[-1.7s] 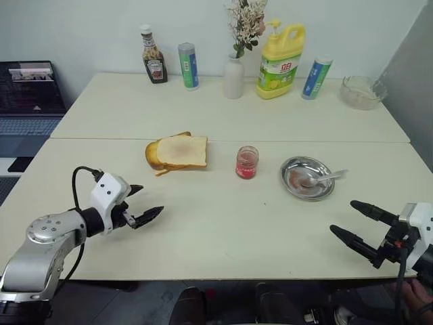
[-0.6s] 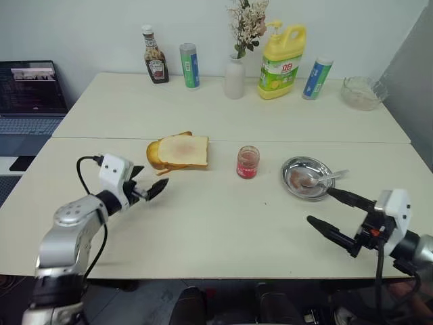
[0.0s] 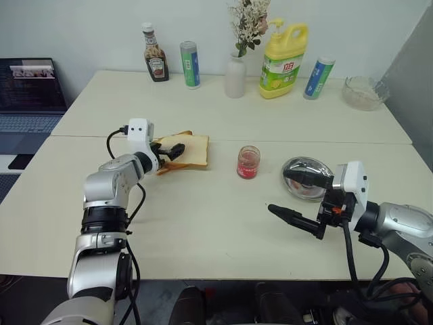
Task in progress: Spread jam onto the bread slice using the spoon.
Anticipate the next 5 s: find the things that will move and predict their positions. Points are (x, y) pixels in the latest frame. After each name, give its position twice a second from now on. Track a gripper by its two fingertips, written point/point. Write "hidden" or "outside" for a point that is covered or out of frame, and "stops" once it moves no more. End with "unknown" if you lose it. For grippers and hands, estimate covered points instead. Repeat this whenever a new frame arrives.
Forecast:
white bread slice: (183, 151) (184, 151) (185, 150) (201, 177) (221, 209) (229, 222) stops
left gripper: (162, 144)/(185, 146) (168, 150)/(180, 146) (174, 156)/(175, 146) (192, 176)/(191, 169) (211, 199)/(212, 196) (210, 204)/(214, 208) (201, 192)/(209, 207) (193, 179)/(205, 206) (215, 175)/(220, 211) (234, 187)/(233, 226) (235, 187)/(235, 226)
right gripper: (268, 207)/(283, 173) (268, 204)/(283, 170) (268, 202)/(283, 168) (279, 215)/(292, 180) (292, 231)/(303, 195) (296, 234)/(306, 198) (295, 233)/(305, 196) (295, 232)/(305, 195) (320, 198)/(332, 181) (339, 173)/(343, 178) (335, 164)/(339, 173)

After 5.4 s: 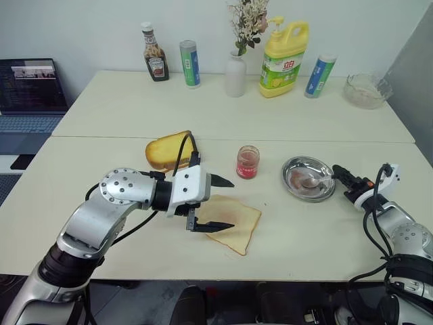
metal spoon: (322, 179) (327, 172) (276, 137) (257, 138) (251, 152) (250, 154) (250, 153) (252, 150) (255, 144) (259, 140) (262, 137)
left gripper: (235, 186)/(235, 225) (219, 169)/(228, 202) (202, 168)/(214, 197) (198, 162)/(214, 191) (200, 161)/(215, 190) (200, 161)/(215, 190) (200, 161)/(215, 190) (201, 162)/(216, 191) stops
right gripper: (333, 167)/(335, 175) (340, 156)/(342, 160) (278, 118)/(280, 122) (251, 122)/(254, 122) (241, 142)/(243, 138) (241, 145)/(244, 143) (243, 143)/(245, 142) (247, 137)/(249, 139) (256, 128)/(258, 131) (265, 121)/(267, 126) (272, 117)/(274, 122)

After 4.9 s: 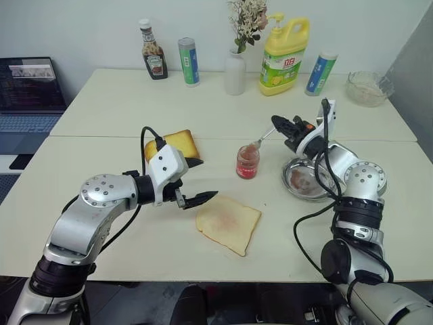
metal spoon: (262, 137) (262, 133) (256, 137) (233, 190) (228, 194) (224, 189) (228, 192) (231, 196) (233, 201) (233, 208) (234, 215)
left gripper: (204, 162)/(219, 192) (201, 163)/(216, 192) (194, 171)/(209, 201) (190, 207)/(201, 243) (193, 209)/(202, 246) (194, 202)/(204, 238) (197, 201)/(207, 236) (190, 210)/(200, 245) (186, 211)/(195, 246) (182, 210)/(191, 246) (179, 209)/(187, 246)
right gripper: (272, 117)/(274, 123) (273, 113)/(275, 118) (265, 115)/(266, 119) (230, 169)/(232, 171) (219, 182)/(221, 178) (214, 179)/(216, 174) (221, 180)/(223, 175) (235, 176)/(237, 178) (238, 179)/(240, 183) (238, 186)/(240, 190) (238, 193)/(240, 196)

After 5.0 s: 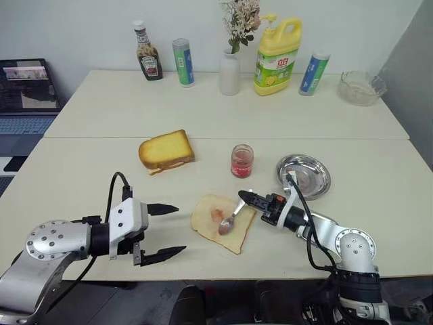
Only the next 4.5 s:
metal spoon: (234, 215) (227, 205) (242, 210) (241, 202) (253, 200) (319, 163) (328, 168) (323, 172) (319, 175) (316, 177)
left gripper: (179, 209)/(187, 246) (180, 208)/(187, 244) (182, 207)/(190, 244) (184, 206)/(193, 243) (187, 200)/(196, 236) (227, 174)/(236, 212) (250, 164)/(260, 202) (251, 163)/(260, 200) stops
right gripper: (238, 193)/(240, 196) (236, 184)/(238, 188) (248, 188)/(250, 192) (249, 181)/(251, 184) (260, 178)/(262, 181) (329, 147)/(332, 152) (341, 153)/(343, 158) (332, 159)/(344, 158) (324, 164)/(344, 158) (322, 162)/(348, 154)

